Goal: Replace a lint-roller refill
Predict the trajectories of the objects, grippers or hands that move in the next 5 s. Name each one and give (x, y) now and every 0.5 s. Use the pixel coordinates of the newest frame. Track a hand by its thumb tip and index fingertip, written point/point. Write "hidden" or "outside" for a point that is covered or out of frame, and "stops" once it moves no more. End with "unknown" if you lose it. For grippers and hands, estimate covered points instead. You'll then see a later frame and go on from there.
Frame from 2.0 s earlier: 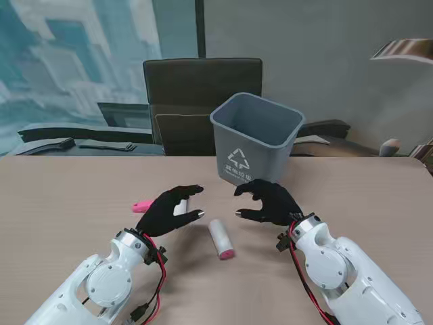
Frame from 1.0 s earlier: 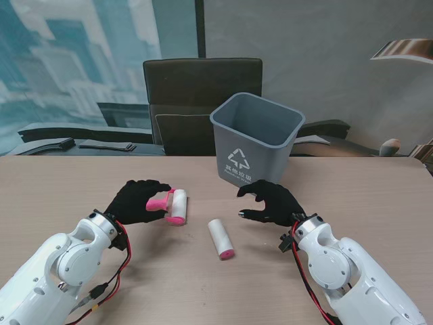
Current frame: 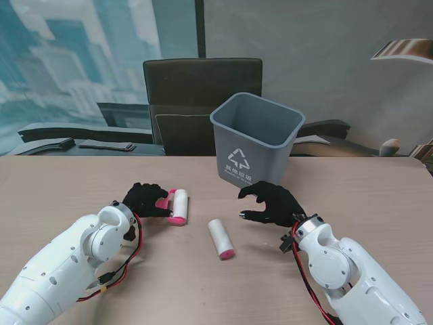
pink lint-roller handle: (160, 205) (161, 203) (160, 204) (161, 207) (175, 202) (188, 205) (186, 204) (187, 206) (188, 207) (189, 207) (193, 207)
white roll with pink ends: (180, 206) (181, 205) (180, 209) (181, 212) (196, 206) (209, 210) (211, 207) (212, 207) (213, 207) (214, 207) (216, 209)
left hand: (172, 213)/(168, 194) (173, 210)/(168, 195) (171, 210)/(168, 196) (171, 209)/(167, 196) (185, 202)/(179, 190) (198, 204)/(191, 192) (200, 207)/(196, 195) (201, 215)/(201, 195) (205, 223)/(202, 196) (205, 219)/(204, 198) (206, 221)/(206, 198)
right hand: (240, 215)/(239, 197) (240, 215)/(238, 197) (239, 215)/(237, 198) (231, 213)/(231, 195) (209, 214)/(210, 195) (203, 216)/(214, 196) (203, 212)/(215, 193) (204, 211)/(216, 193) (204, 211)/(216, 193) stops

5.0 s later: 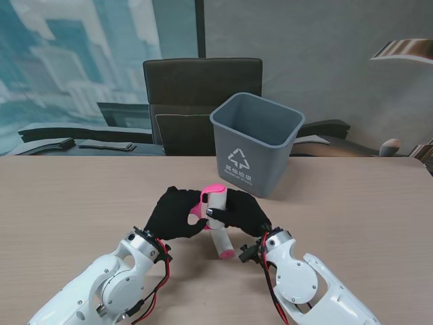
pink lint-roller handle: (193, 207) (194, 208) (195, 209) (194, 210) (194, 211) (196, 212) (200, 211) (201, 210) (200, 210) (197, 212) (196, 211)
white roll with pink ends: (216, 209) (218, 211) (218, 213) (217, 214) (218, 216) (220, 215) (224, 214) (225, 213) (224, 213) (222, 212) (221, 209)
left hand: (206, 221)/(206, 198) (207, 222)/(208, 199) (206, 224)/(208, 199) (204, 223)/(207, 200) (204, 222)/(205, 200) (207, 224)/(208, 202) (214, 226)/(212, 204) (217, 225)/(214, 206) (213, 224)/(213, 205) (208, 224)/(210, 205) (203, 222)/(209, 211)
right hand: (207, 212)/(219, 194) (208, 215)/(221, 194) (208, 219)/(221, 193) (207, 222)/(216, 194) (207, 224)/(206, 197) (208, 224)/(206, 197) (209, 220)/(213, 195) (209, 218)/(218, 194) (207, 218)/(215, 194) (207, 218)/(204, 193) (212, 217)/(209, 186)

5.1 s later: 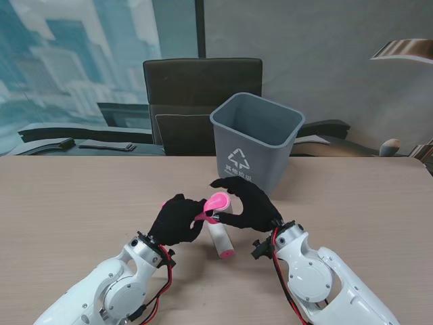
left hand: (202, 222)/(209, 213) (201, 222)/(208, 213) (204, 224)/(210, 212) (212, 231)/(211, 210) (216, 233)/(209, 209) (217, 228)/(209, 209) (214, 227)/(209, 209) (213, 229)/(208, 209) (213, 230)/(210, 210) (214, 232)/(212, 211) (214, 234)/(213, 213)
right hand: (213, 217)/(210, 185) (219, 223)/(213, 190) (219, 224)/(218, 193) (216, 224)/(222, 194) (211, 222)/(221, 193) (208, 221)/(221, 195) (206, 221)/(220, 195) (205, 222)/(221, 196) (206, 224)/(223, 198) (207, 227)/(226, 200) (209, 229)/(227, 203)

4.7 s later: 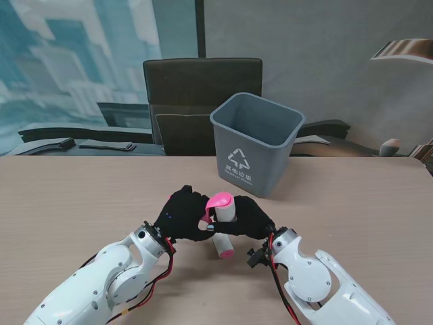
pink lint-roller handle: (202, 213) (203, 216) (202, 218) (194, 216) (187, 212) (187, 213) (186, 213) stops
white roll with pink ends: (225, 212) (227, 215) (227, 218) (225, 219) (232, 211) (250, 188) (267, 144) (273, 120) (268, 115) (263, 115) hidden
left hand: (214, 232)/(212, 211) (215, 235)/(214, 214) (215, 236)/(212, 215) (210, 231)/(205, 213) (203, 224)/(203, 205) (202, 225)/(204, 205) (201, 225)/(203, 205) (201, 226)/(204, 206) stops
right hand: (208, 227)/(227, 201) (209, 230)/(228, 204) (211, 233)/(227, 207) (213, 238)/(224, 209) (221, 231)/(230, 202) (237, 206)/(249, 177) (254, 162)/(266, 135) (262, 138)/(273, 112) (257, 133)/(267, 107) (252, 131)/(261, 105) (252, 129)/(254, 103)

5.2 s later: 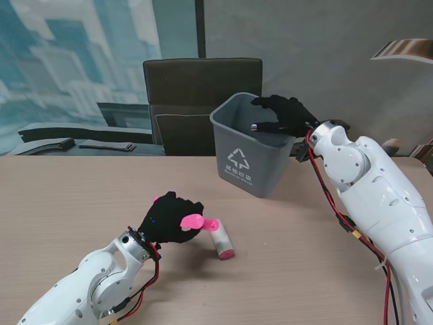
pink lint-roller handle: (185, 216) (185, 220) (188, 223) (190, 227) (191, 229) (192, 229) (194, 226) (195, 221) (193, 215) (192, 213) (190, 217)
left hand: (200, 229)/(202, 208) (200, 231)/(202, 211) (204, 236)/(203, 214) (204, 238)/(203, 216) (206, 240)/(204, 219) (207, 242)/(202, 218) (206, 242)/(198, 213) (204, 237)/(195, 205) (204, 225)/(195, 195) (205, 220)/(193, 199) (208, 227)/(202, 211)
right hand: (252, 127)/(252, 102) (232, 176)/(220, 151) (207, 217)/(192, 202) (201, 228)/(188, 210) (199, 232)/(186, 217) (198, 230)/(188, 221) (200, 223)/(192, 217) (202, 212)/(196, 209) (202, 206)/(194, 205) (202, 203)/(194, 204) (207, 200)/(199, 200)

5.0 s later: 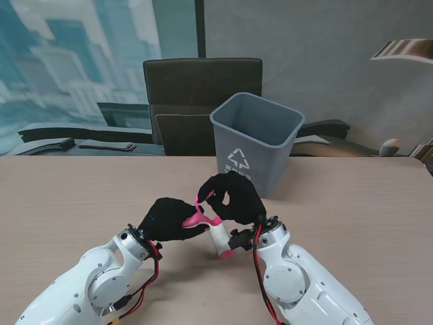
pink lint-roller handle: (190, 217) (189, 219) (183, 223) (178, 225) (170, 226) (170, 226) (170, 226) (170, 227) (170, 227) (170, 226) (172, 224)
white roll with pink ends: (221, 239) (221, 239) (221, 239) (221, 239) (221, 239) (220, 240) (220, 240) (222, 238) (224, 237) (239, 230) (242, 204)
left hand: (208, 227)/(202, 211) (206, 233)/(200, 215) (197, 234)/(194, 219) (193, 236)/(189, 221) (185, 236)/(181, 221) (185, 236)/(181, 221) (185, 236)/(181, 222) (185, 236)/(181, 222) (185, 237)/(181, 223) (184, 236)/(180, 222) (187, 234)/(183, 219)
right hand: (207, 200)/(199, 200) (205, 206)/(198, 187) (246, 212)/(243, 202) (239, 234)/(221, 227) (231, 236)/(212, 237) (228, 235)/(211, 237) (228, 236)/(211, 236) (229, 239)/(212, 234) (230, 241)/(214, 231) (243, 237)/(230, 221) (239, 217)/(235, 194)

